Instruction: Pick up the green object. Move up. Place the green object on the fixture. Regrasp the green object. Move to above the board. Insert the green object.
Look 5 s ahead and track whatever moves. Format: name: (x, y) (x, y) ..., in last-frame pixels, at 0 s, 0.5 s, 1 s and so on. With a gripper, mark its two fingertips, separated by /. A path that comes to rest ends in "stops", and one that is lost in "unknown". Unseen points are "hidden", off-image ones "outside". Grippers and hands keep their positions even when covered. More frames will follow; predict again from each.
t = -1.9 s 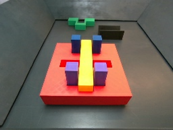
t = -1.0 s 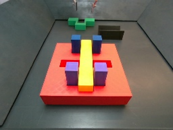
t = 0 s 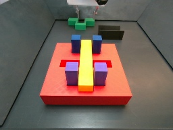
gripper: (93, 18)/(79, 17) (91, 19)/(77, 18) (89, 22)/(75, 21) (87, 22)/(73, 22) (87, 25)/(73, 24) (85, 27)/(71, 26) (85, 27)/(71, 26) (85, 27)/(72, 26) (85, 27)/(72, 25) (84, 28)/(71, 26) (80, 28)/(74, 27)

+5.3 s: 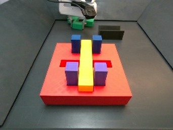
green arch-shaped block: (80, 23) (81, 22) (82, 21) (82, 15) (88, 13) (95, 12) (101, 10) (108, 10) (114, 12) (119, 17) (119, 23)
gripper: (80, 27)/(74, 27) (82, 27)/(76, 27) (83, 26)/(77, 26) (82, 19)/(76, 18) (89, 16)/(83, 16) (97, 13)/(90, 14) (105, 9)/(98, 10) (112, 6)/(105, 8) (121, 8)/(113, 10) (126, 16)/(118, 17) (126, 23)/(118, 24)

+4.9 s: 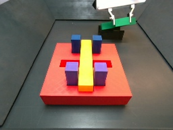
green arch-shaped block: (119, 23) (119, 21) (120, 20) (119, 21) (118, 22) (114, 24) (114, 26) stops
gripper: (126, 22)/(118, 24) (126, 19)/(118, 21) (127, 17)/(119, 18) (124, 17)/(116, 18) (124, 19)/(115, 20) (118, 21)/(110, 22) (123, 25)/(108, 25) (125, 19)/(107, 19) (127, 11)/(108, 10) (127, 15)/(108, 11) (129, 17)/(110, 13)

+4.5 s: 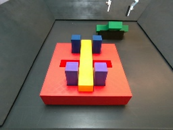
gripper: (127, 15)/(108, 11) (129, 17)/(110, 13) (133, 19)/(114, 17) (134, 20)/(115, 19) (138, 18)/(118, 20) (137, 12)/(117, 17) (135, 12)/(115, 13) (132, 15)/(113, 15) (126, 20)/(108, 21) (123, 24)/(105, 25) (124, 25)/(107, 26)

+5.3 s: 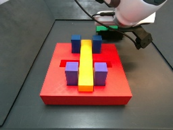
green arch-shaped block: (113, 27) (113, 27) (114, 27) (115, 26) (115, 25) (119, 5) hidden hidden hidden hidden (84, 4)
gripper: (125, 25)/(107, 26) (124, 26)/(107, 26) (120, 25)/(112, 26) (120, 24)/(112, 24) (120, 22)/(112, 22) (126, 1)/(117, 2) outside outside outside outside outside

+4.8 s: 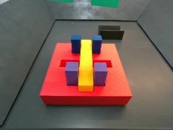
green arch-shaped block: (82, 0) (87, 10) (91, 21) (93, 27) (94, 32) (92, 38) (91, 39) (88, 41) (89, 41) stops
gripper: outside outside (103, 11)/(88, 10) (103, 12)/(88, 13) (99, 17)/(85, 19) (99, 24)/(85, 26) (98, 24)/(84, 26) (94, 28)/(80, 29) (95, 28)/(81, 29) (97, 29)/(83, 30) (95, 29)/(81, 30)

